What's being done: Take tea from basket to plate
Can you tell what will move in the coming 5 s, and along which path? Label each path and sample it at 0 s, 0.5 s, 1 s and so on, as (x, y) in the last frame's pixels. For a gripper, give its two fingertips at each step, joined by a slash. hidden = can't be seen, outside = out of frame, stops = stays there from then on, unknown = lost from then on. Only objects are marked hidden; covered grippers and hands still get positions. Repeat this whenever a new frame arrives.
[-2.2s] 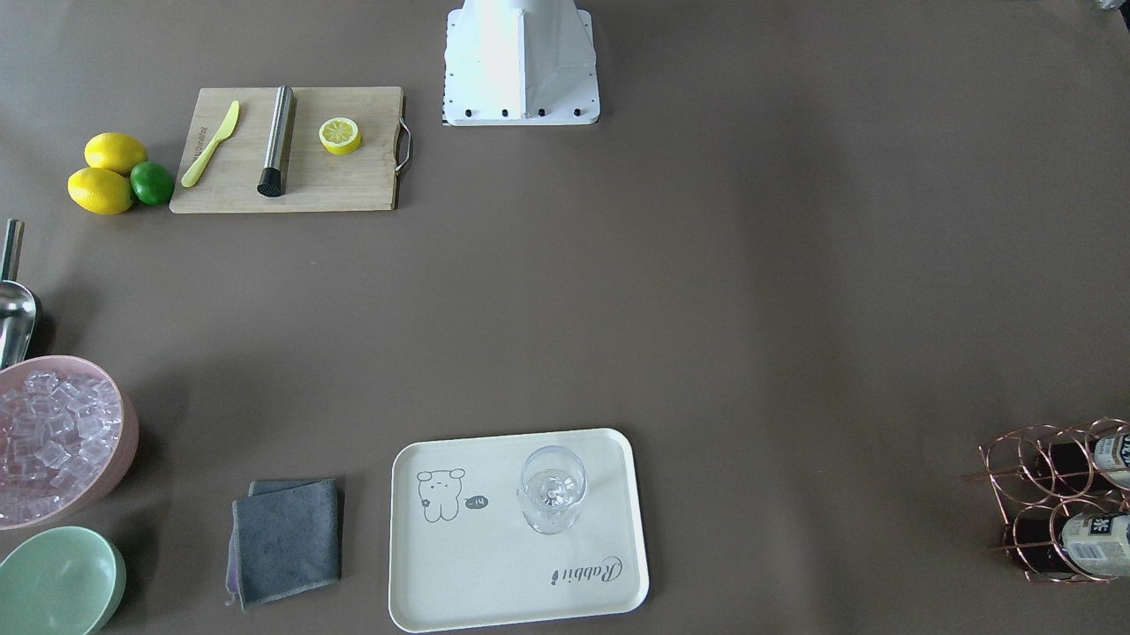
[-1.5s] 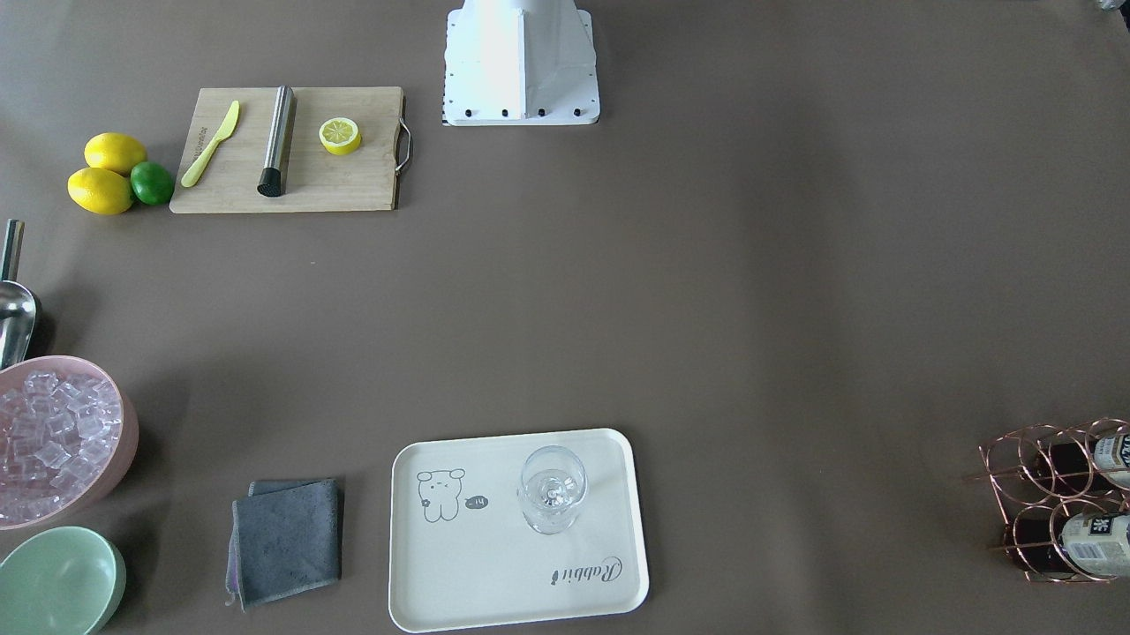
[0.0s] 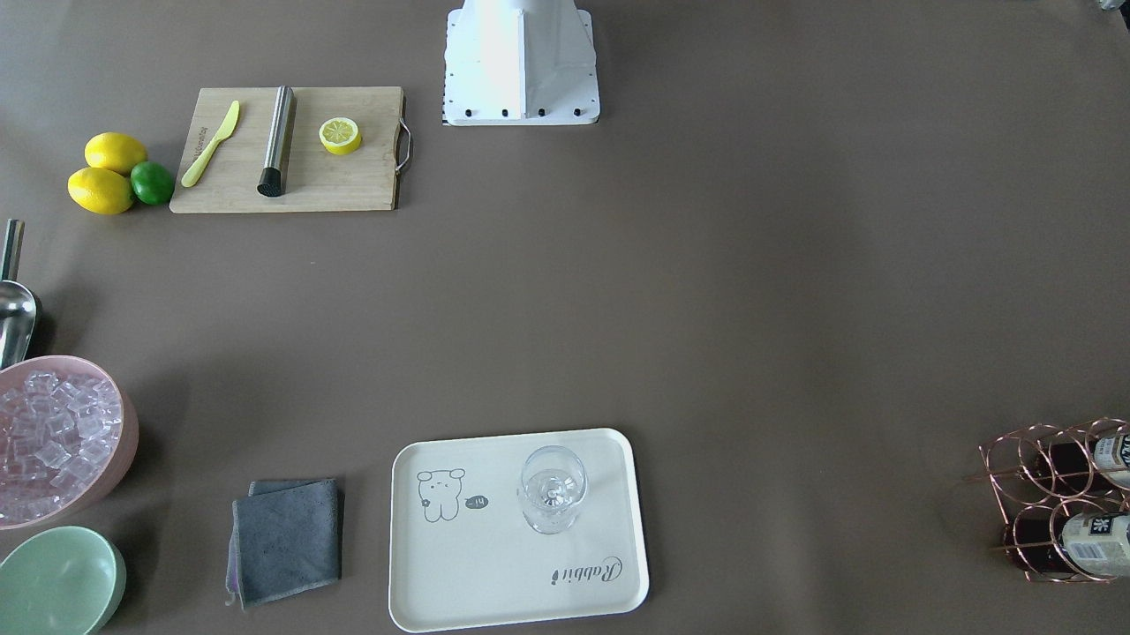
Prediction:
copper wire basket: (1081, 501) (1081, 501) (1081, 501) (1081, 501) (1081, 501) (1081, 501) (1083, 492) (1086, 478) (1052, 452) (999, 420) (947, 389)
white-capped tea bottle: (1084, 543) (1084, 543) (1084, 543) (1084, 543) (1084, 543) (1084, 543) (1089, 538) (1097, 529) (1052, 503) (980, 469) (909, 435)
white-capped tea bottle: (1098, 464) (1098, 464) (1098, 464) (1098, 464) (1098, 464) (1098, 464) (1103, 453) (1110, 435) (1072, 408) (1012, 376) (952, 345)

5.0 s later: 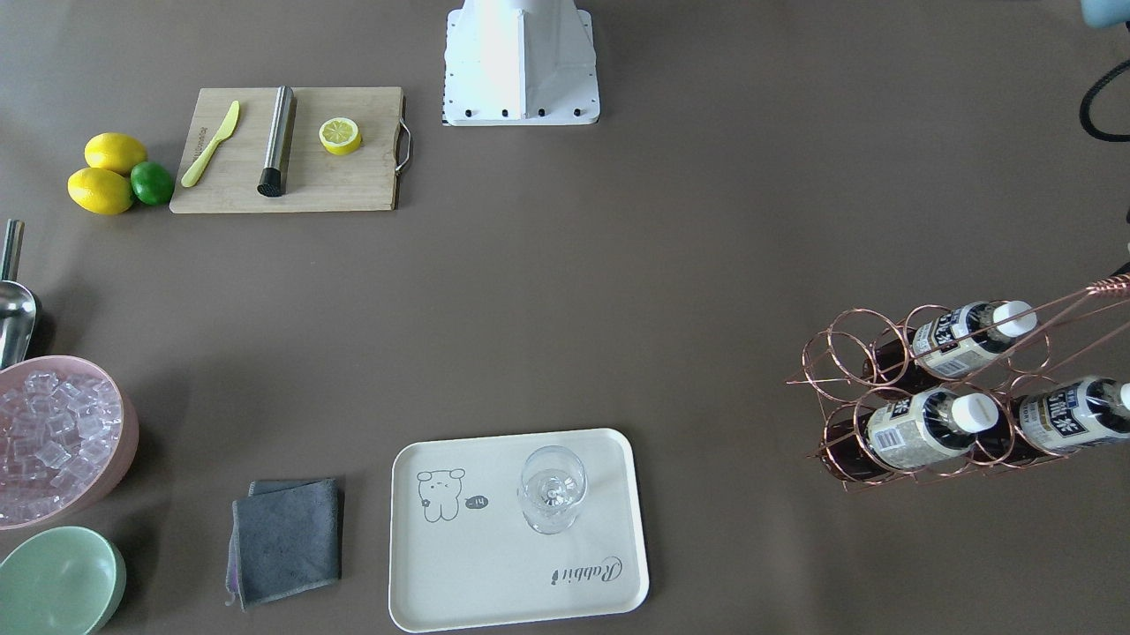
copper wire basket: (945, 388) (842, 313) (748, 271) (658, 247) (569, 223) (543, 217) (550, 221) (558, 224) (560, 226) (561, 229) (551, 229)
white-capped tea bottle: (906, 434) (796, 351) (695, 304) (599, 276) (503, 249) (475, 242) (484, 245) stops
white-capped tea bottle: (950, 344) (848, 266) (753, 225) (662, 205) (570, 185) (542, 181) (548, 185) stops
white-capped tea bottle: (1058, 420) (944, 342) (843, 298) (747, 273) (652, 248) (621, 241) (624, 243) (627, 245) stops
robot's left gripper: outside/(1126, 286) (981, 240)/(965, 220) (896, 148)/(880, 131) (751, 115)/(740, 98) (598, 107)/(591, 90) (536, 100)/(532, 84) (529, 103)/(525, 88) (552, 130)/(548, 115) (558, 134)/(554, 119) (559, 137)/(555, 122) (566, 146)/(562, 131)

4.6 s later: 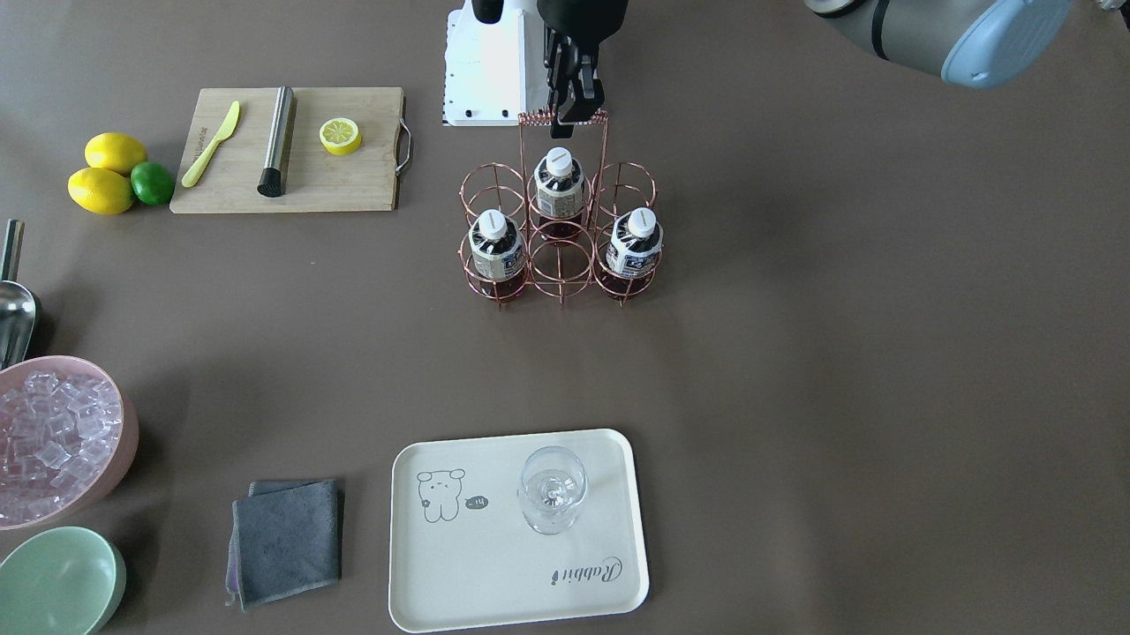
white-capped tea bottle: (496, 254) (485, 251) (493, 258) (503, 266) (505, 267) (497, 262) (496, 260) (496, 260) (493, 255) (485, 243) (477, 232)
robot's left gripper: (560, 139)/(556, 124) (568, 147)/(564, 132) (575, 150)/(570, 135) (578, 150)/(573, 135) (580, 152)/(575, 137) stops
robot's right gripper: outside outside (253, 306)/(187, 291) (402, 288)/(345, 252) (471, 245)/(417, 204) (495, 241)/(440, 200) (511, 243)/(459, 205) (520, 247)/(474, 213) (514, 238)/(488, 220) (507, 233)/(486, 218) (481, 189)/(459, 171)

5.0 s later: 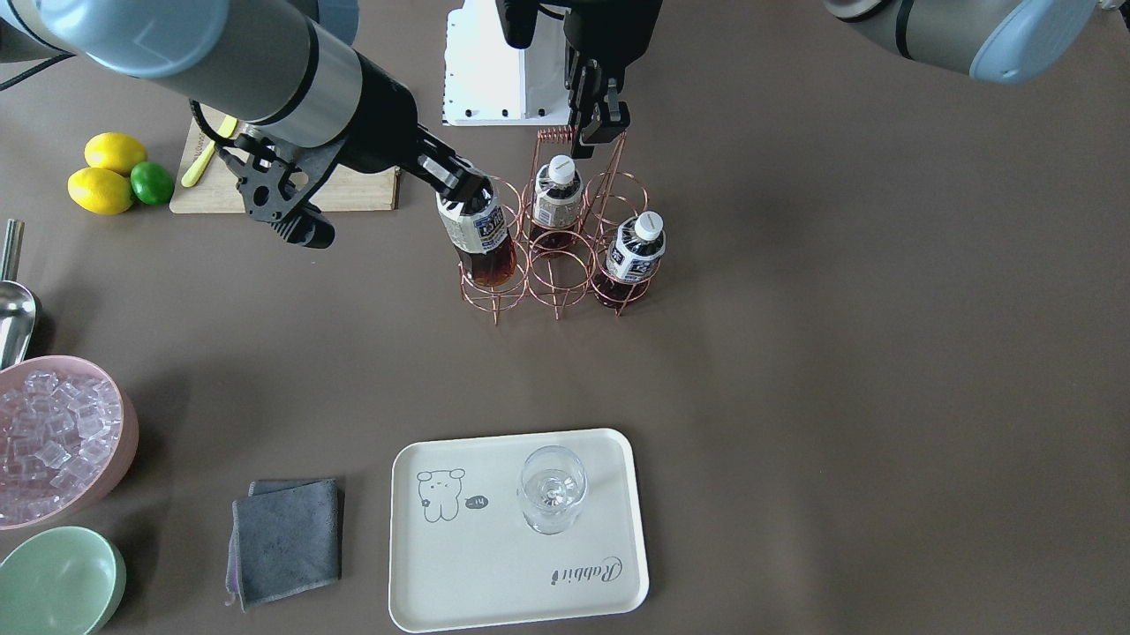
copper wire basket: (560, 238) (562, 243) (564, 248) (647, 279) (793, 329) (939, 380) (990, 429) (1022, 478) (1028, 505) (1021, 522) (1014, 539)
white-capped tea bottle: (477, 231) (447, 325) (417, 419) (414, 468) (432, 483) (449, 497) stops
white-capped tea bottle: (556, 203) (561, 208) (566, 213) (651, 239) (800, 281) (948, 323) (1004, 374) (1043, 427) (1050, 459) (1041, 479) (1031, 500)
white-capped tea bottle: (632, 258) (638, 266) (644, 275) (736, 300) (896, 337) (1056, 375) (1096, 438) (1114, 505) (1114, 541) (1106, 562) (1099, 583)
robot's left gripper: (580, 159)/(576, 144) (586, 160)/(581, 144) (596, 149)/(591, 134) (663, 145)/(655, 129) (861, 165)/(843, 150) outside outside outside outside outside outside
robot's right gripper: (480, 187)/(458, 169) (446, 206)/(424, 186) (426, 369)/(401, 348) (398, 473)/(373, 454) (425, 490)/(397, 476) (449, 475)/(421, 462) (461, 463)/(433, 452) (479, 462)/(419, 439) (435, 411)/(361, 389) (300, 321)/(227, 317) (122, 253)/(43, 260)

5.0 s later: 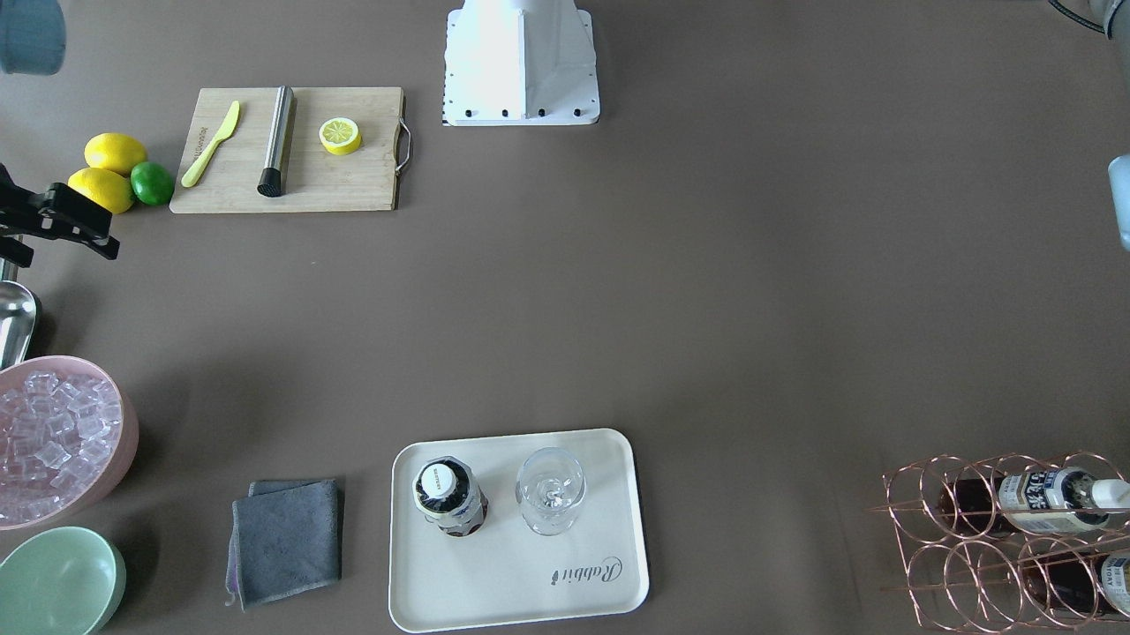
copper wire basket: (1013, 540) (1004, 541) (995, 542) (985, 543) stops
white-capped tea bottle: (1031, 501) (1015, 497) (998, 493) (982, 489) stops
white-capped tea bottle: (1098, 584) (1089, 580) (1080, 576) (1072, 571) stops
robot's left gripper: outside outside outside outside outside outside outside outside outside outside/(1113, 259) outside/(1098, 237)
robot's right gripper: (113, 251)/(34, 259) outside outside outside outside stops

